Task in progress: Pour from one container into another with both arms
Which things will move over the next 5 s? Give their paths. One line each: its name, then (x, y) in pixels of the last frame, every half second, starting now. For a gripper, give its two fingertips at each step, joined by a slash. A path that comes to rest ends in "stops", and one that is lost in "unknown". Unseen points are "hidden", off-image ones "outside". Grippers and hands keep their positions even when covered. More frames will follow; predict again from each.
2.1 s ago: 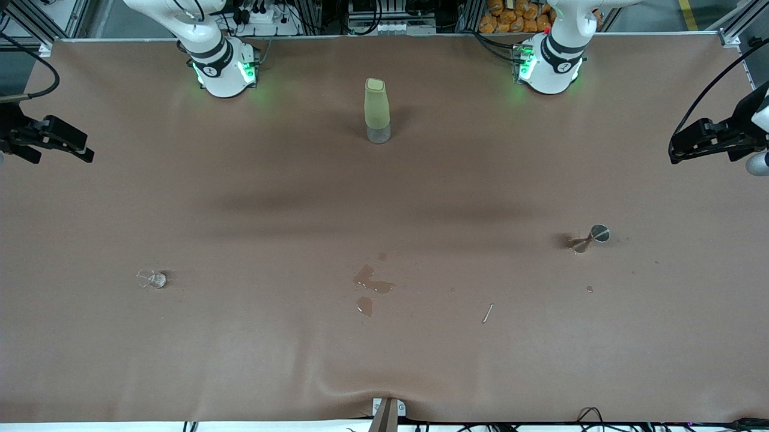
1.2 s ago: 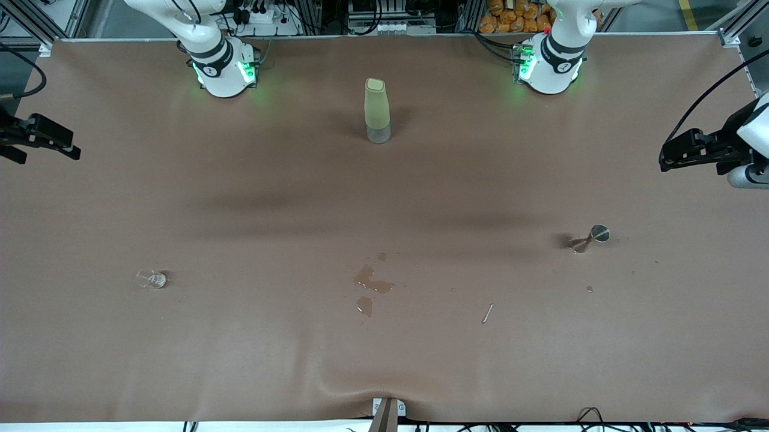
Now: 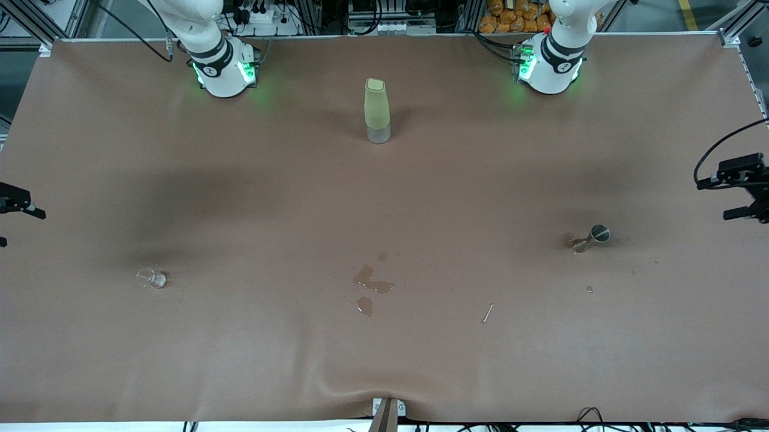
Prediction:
robot's left gripper: (699, 188)/(723, 216) (682, 204)/(696, 238) (661, 217)/(670, 252) (647, 221)/(655, 256) (635, 222)/(641, 257) (603, 228)/(608, 257) (600, 230)/(606, 257) (592, 234)/(599, 260) (589, 235)/(595, 260) stops
robot's right gripper: (8, 242)/(44, 217) (28, 256)/(56, 225) (57, 260)/(79, 228) (85, 271)/(106, 241) (102, 278)/(123, 249) (120, 281)/(141, 254) (120, 288)/(143, 261) (131, 293)/(153, 266) (143, 297)/(165, 271) (148, 299)/(170, 273) (158, 296)/(167, 285)

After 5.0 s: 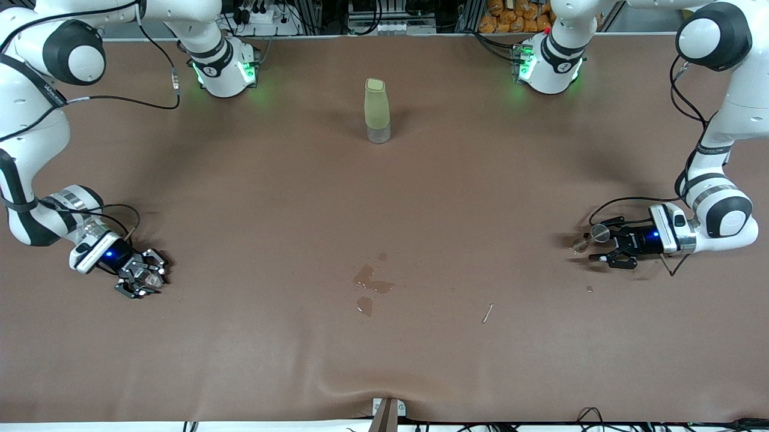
small clear glass: (151, 278) (155, 283) (170, 299) (190, 311) (206, 315) (230, 313) (275, 298) (315, 272) (326, 260) (333, 255) (334, 257)
metal jigger: (591, 239) (591, 240) (586, 245) (545, 261) (460, 278) (392, 290) (363, 289) stops
robot's left gripper: (586, 237)/(591, 257) (584, 240)/(588, 255) (582, 243)/(584, 250) (540, 265)/(541, 272) (438, 288)/(440, 296) (378, 290)/(381, 298) (357, 291)/(360, 299) stops
robot's right gripper: (158, 296)/(167, 285) (164, 296)/(167, 292) (185, 313)/(187, 308) (211, 326)/(213, 321) (227, 329)/(230, 324) (254, 323)/(256, 318) (305, 305)/(306, 299) (348, 275)/(349, 270) (361, 255)/(362, 250) (364, 247)/(365, 244) (365, 250)/(366, 247)

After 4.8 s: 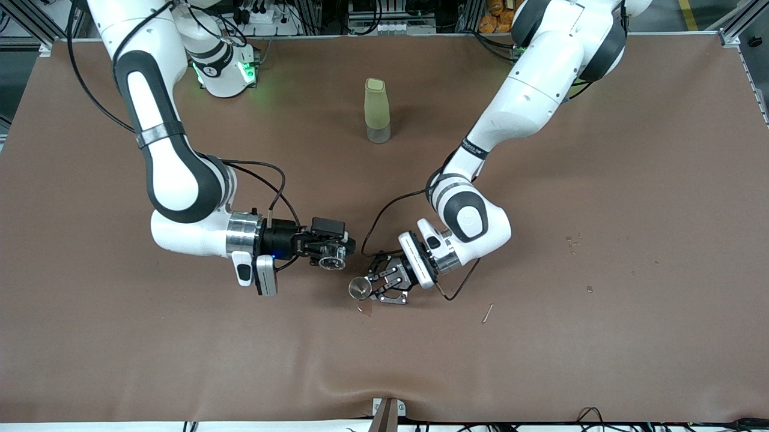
small clear glass: (333, 257) (337, 258) (343, 259) (347, 260) (348, 260) (350, 263) (352, 268) (351, 274) (349, 278) (329, 286) (301, 295)
metal jigger: (361, 289) (357, 286) (357, 287) (358, 288) (358, 288) (362, 292) (362, 292) (362, 292) (363, 292) (383, 296) (410, 303)
robot's left gripper: (356, 291)/(359, 299) (352, 288)/(355, 296) (353, 288)/(356, 296) (354, 290)/(358, 298) (354, 291)/(358, 298) (358, 294)/(361, 301) (358, 294)/(361, 301) (357, 293)/(361, 301) (359, 294)/(363, 302) (359, 295)/(363, 303) (369, 302)/(373, 309)
robot's right gripper: (365, 249)/(365, 246) (368, 250)/(369, 247) (375, 250)/(376, 248) (378, 250)/(379, 248) (381, 249)/(382, 247) (383, 250)/(383, 248) (387, 254)/(387, 253) (384, 265)/(383, 264) (383, 271)/(383, 271) (383, 274)/(382, 274) (371, 279)/(370, 279)

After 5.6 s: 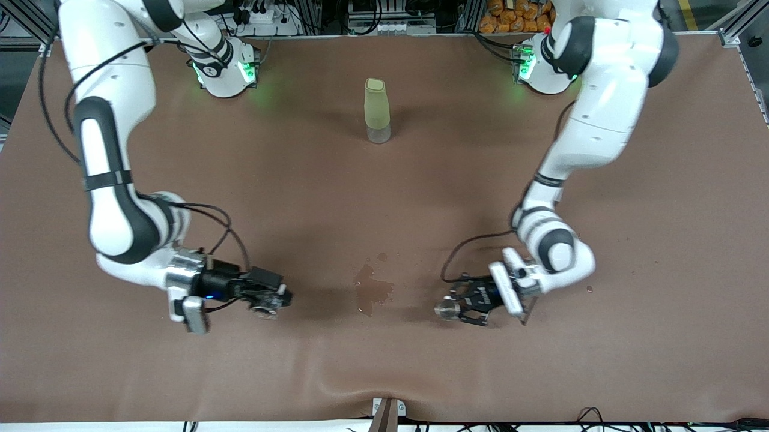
small clear glass: (266, 306) (202, 299) (144, 291) (138, 282) (140, 277) (145, 275) stops
metal jigger: (446, 311) (528, 286) (599, 262) (592, 252) (578, 247) stops
robot's left gripper: (437, 309)/(440, 317) (522, 291)/(524, 300) (592, 258)/(593, 266) (581, 249)/(582, 256) (570, 246)/(571, 253) (569, 243)/(571, 257) (587, 229)/(587, 260) (655, 211)/(656, 245) (686, 208)/(698, 233) (638, 218)/(664, 231) (650, 198)/(693, 202)
robot's right gripper: (301, 304)/(301, 301) (212, 304)/(213, 300) (169, 299)/(171, 294) (157, 294)/(159, 290) (158, 288)/(160, 284) (158, 291)/(167, 276) (137, 297)/(153, 266) (100, 297)/(116, 263) (67, 295)/(86, 257) (36, 269)/(67, 231) (53, 219)/(94, 190)

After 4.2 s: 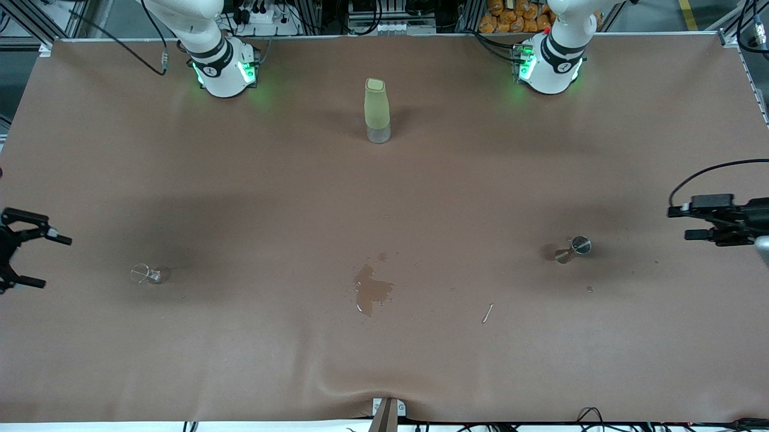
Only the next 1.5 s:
robot's left gripper: (668, 215)/(684, 235) (621, 215)/(655, 221) (676, 174)/(721, 178) (712, 136)/(767, 135)
robot's right gripper: (48, 284)/(72, 245) (42, 253)/(77, 218) (53, 185)/(97, 165) (25, 153)/(78, 151)

